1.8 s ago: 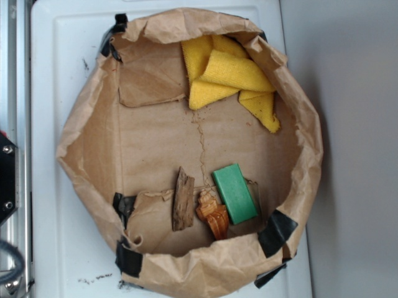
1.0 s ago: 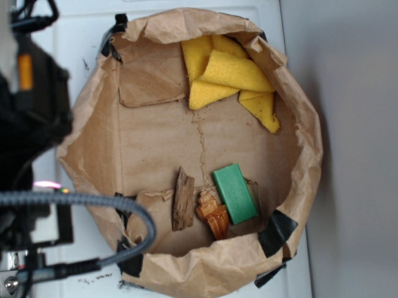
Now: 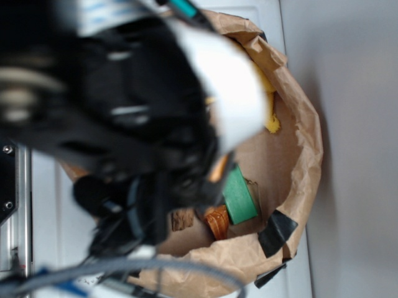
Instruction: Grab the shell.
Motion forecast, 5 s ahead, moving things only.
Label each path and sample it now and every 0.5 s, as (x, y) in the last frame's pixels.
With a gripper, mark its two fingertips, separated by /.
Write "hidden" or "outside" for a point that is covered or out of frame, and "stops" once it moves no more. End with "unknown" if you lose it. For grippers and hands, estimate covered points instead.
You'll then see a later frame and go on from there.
orange spiral shell: (214, 217) (214, 217) (214, 217) (214, 217) (214, 217) hidden (205, 211) (198, 203) (196, 199) stops
green rectangular block: (235, 194) (235, 194) (235, 194) hidden hidden hidden hidden hidden (233, 175) hidden hidden
brown piece of wood: (183, 201) (183, 201) (183, 201) hidden hidden hidden (181, 200) (176, 200) (173, 201) hidden hidden
black robot gripper: (183, 133)/(142, 202) (195, 133)/(153, 200) (223, 109)/(182, 160) (234, 140)/(193, 175) (235, 192)/(190, 216) (239, 200)/(193, 217) (239, 190)/(190, 207) (233, 179)/(180, 196) (229, 176)/(175, 189) (228, 180)/(179, 198) (227, 189)/(184, 213)

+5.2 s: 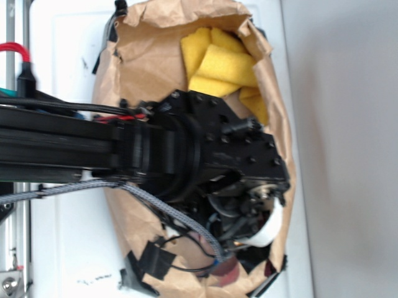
green rectangular block: hidden hidden hidden (223, 150) (223, 150) (223, 150) hidden hidden hidden (213, 129) (212, 129)
black robot gripper: (227, 189)/(185, 214) (222, 165)/(174, 186) (217, 152)/(168, 171) (211, 133)/(161, 150) (216, 133)/(163, 151) (223, 153)/(169, 174) (225, 158)/(183, 194) (224, 161)/(184, 199) (222, 160)/(182, 195) (220, 159)/(183, 190) (213, 155)/(183, 177)

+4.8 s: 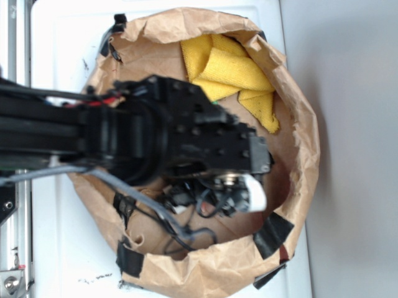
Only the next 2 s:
black robot gripper: (216, 156)/(182, 181) (209, 153)/(184, 171) (203, 150)/(185, 165) (200, 148)/(183, 164) (210, 140)/(188, 158)

